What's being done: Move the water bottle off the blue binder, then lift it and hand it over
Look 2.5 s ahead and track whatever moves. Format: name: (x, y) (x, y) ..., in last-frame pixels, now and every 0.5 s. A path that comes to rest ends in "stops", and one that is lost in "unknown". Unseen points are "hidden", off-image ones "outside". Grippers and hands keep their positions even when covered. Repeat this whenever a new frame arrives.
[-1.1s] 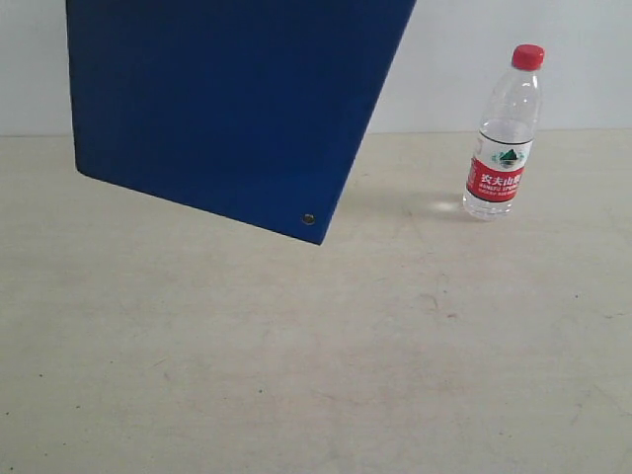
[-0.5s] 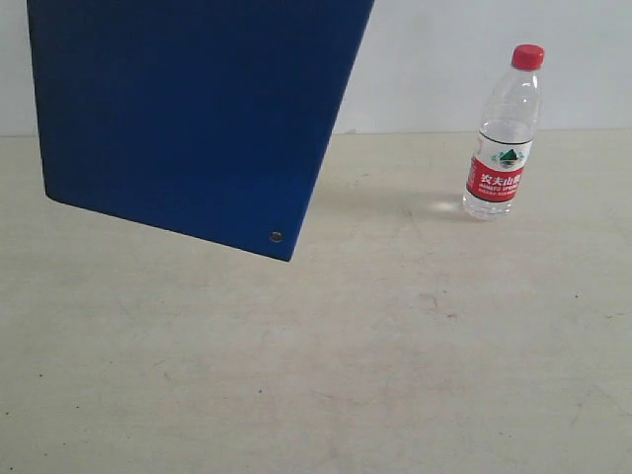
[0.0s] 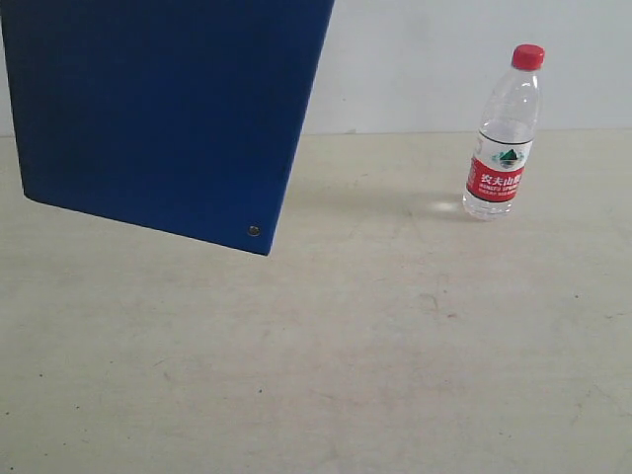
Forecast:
blue binder: (156, 100) (159, 101) (163, 110) (169, 115) (177, 115) (183, 115)

